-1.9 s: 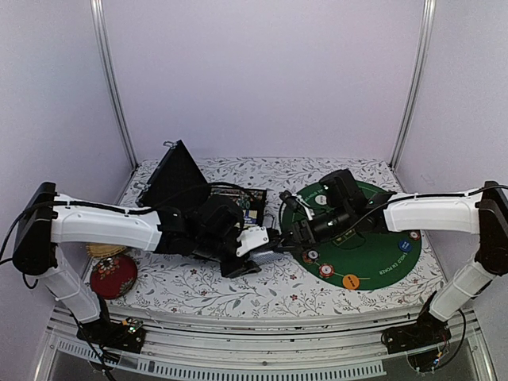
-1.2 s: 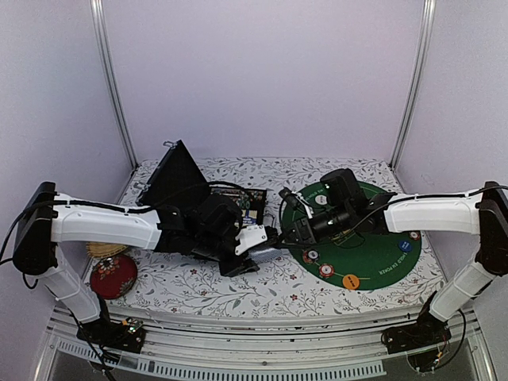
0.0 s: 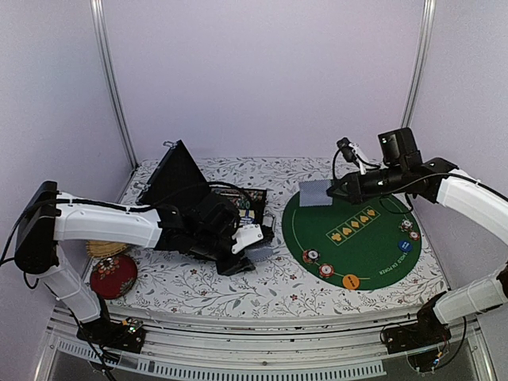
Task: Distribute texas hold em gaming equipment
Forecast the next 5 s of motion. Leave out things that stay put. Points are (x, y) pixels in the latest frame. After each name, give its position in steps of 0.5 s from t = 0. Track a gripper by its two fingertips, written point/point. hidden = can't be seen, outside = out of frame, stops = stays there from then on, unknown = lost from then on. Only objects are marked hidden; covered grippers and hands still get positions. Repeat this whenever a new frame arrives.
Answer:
blue-backed playing card: (316, 193) (330, 189) (345, 185) (360, 181) (350, 214) (331, 230) (310, 255) (293, 290) stops
robot's right gripper: (328, 193)/(328, 193) (345, 182)/(345, 181) (349, 180)/(349, 180) (369, 182)/(369, 181) (363, 218)/(363, 218) (365, 205)/(365, 205) (317, 254)/(317, 253) (303, 281)/(304, 279) (284, 236)/(295, 220) (259, 231)/(270, 225) (252, 240)/(262, 236)

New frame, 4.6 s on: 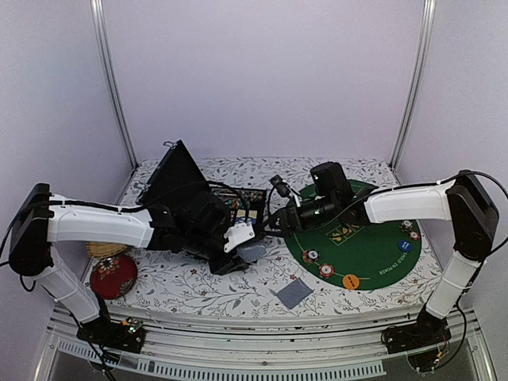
blue-backed card deck: (252, 252) (251, 250) (251, 249) (251, 249) (252, 249) (252, 249) (253, 247) (256, 244) (256, 243) (256, 242) (257, 237)
blue-backed playing card: (252, 251) (252, 249) (252, 248) (255, 248) (260, 247) (285, 235) (337, 206) (380, 236) (394, 253) (398, 258) (398, 258)
blue-backed playing card: hidden hidden hidden hidden hidden hidden (253, 246) (256, 244) (256, 242) (256, 241) (257, 236)
robot's left gripper: (242, 251)/(247, 267) (243, 249)/(248, 264) (243, 249)/(248, 264) (243, 249)/(248, 264) (243, 249)/(248, 264) (243, 249)/(248, 265) (244, 248)/(249, 264) (247, 245)/(252, 261) (248, 243)/(253, 259) stops
robot's right gripper: (258, 232)/(269, 227) (251, 242)/(261, 238) (252, 246)/(261, 241) (258, 243)/(264, 239) (262, 241)/(267, 237) (270, 238)/(270, 238) (322, 195)/(322, 195) (393, 242)/(393, 242) (400, 250)/(401, 250) (407, 239)/(418, 253) (344, 194)/(361, 196)

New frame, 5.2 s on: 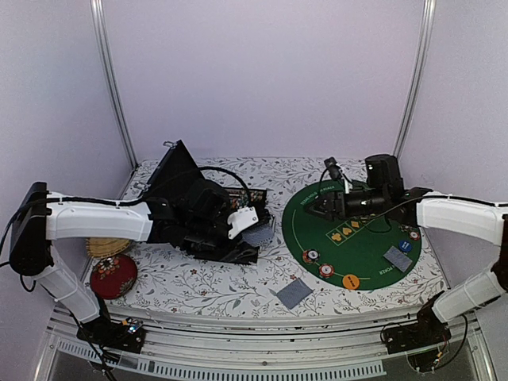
blue-backed playing card: (257, 233) (258, 229) (260, 227) (271, 220) (292, 198) (288, 281) (287, 291) stops
blue-backed playing card: hidden hidden hidden hidden (257, 229) (256, 229) (255, 229) (255, 229) (254, 229) (255, 228) (265, 218)
robot's right gripper: (303, 210)/(313, 208) (264, 222)/(268, 219) (269, 219)/(269, 218) (275, 215)/(275, 215) (303, 193)/(303, 193) (299, 277)/(299, 277) (294, 284)/(297, 284) (282, 242)/(294, 239) (255, 221)/(263, 220) (262, 218)/(265, 217) (269, 216)/(270, 216)

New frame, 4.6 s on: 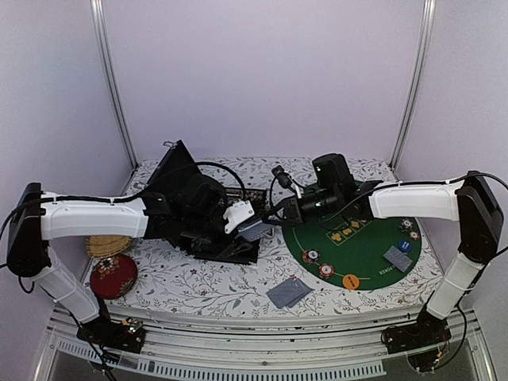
blue-backed playing card: (256, 227) (268, 215) (341, 211) (389, 233) (394, 252) (395, 257) stops
blue-backed court card: hidden hidden (253, 231) (250, 232) (248, 232) (248, 231) (249, 229) (250, 229) (252, 227) (258, 221) (283, 203)
robot's right gripper: (264, 219)/(266, 219) (274, 211)/(275, 211) (347, 184)/(347, 185) (397, 247)/(397, 247) (399, 247)/(403, 257) (410, 200)/(423, 219) (279, 206)/(288, 205) (252, 220)/(258, 218) (258, 219)/(263, 217) (264, 215)/(265, 215) (290, 189)/(290, 189)

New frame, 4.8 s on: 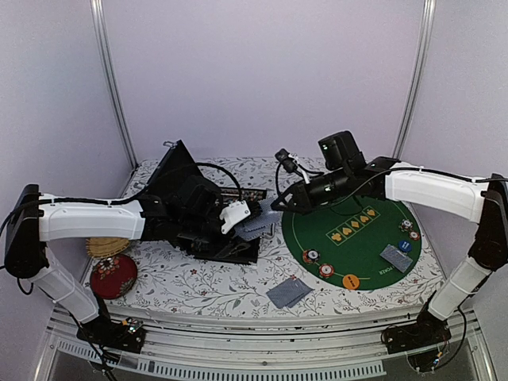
blue-backed court card: (264, 214) (323, 180) hidden (321, 237) stops
robot's right gripper: (273, 206)/(273, 206) (336, 170)/(336, 169) (322, 222)/(322, 222) (326, 242)/(326, 242) (326, 247)/(326, 247) (327, 252)/(325, 244) (316, 199)/(327, 165) (269, 207)/(276, 205) (248, 223)/(254, 223) (254, 223)/(258, 222) (262, 219)/(263, 218)

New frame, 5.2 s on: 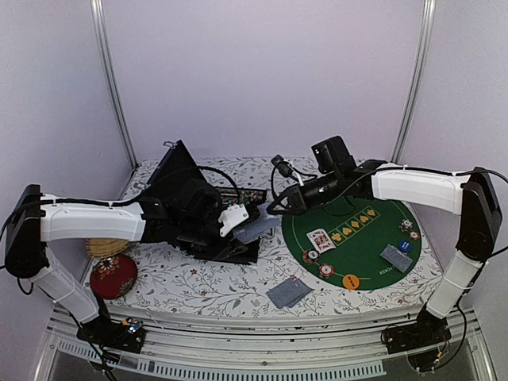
blue-backed number card: (261, 219) hidden hidden (334, 234) stops
blue-backed playing card: hidden (247, 231) (247, 232) (247, 232) (247, 232) (247, 232) (247, 232) (247, 232) (249, 229) (257, 218) (265, 208)
robot's right gripper: (269, 211)/(269, 210) (330, 166)/(330, 165) (335, 215)/(335, 214) (337, 239)/(337, 238) (339, 246)/(338, 238) (334, 223)/(340, 189) (290, 187)/(299, 181) (252, 224)/(257, 223) (254, 226)/(257, 226) (260, 221)/(260, 221) (278, 199)/(278, 199)

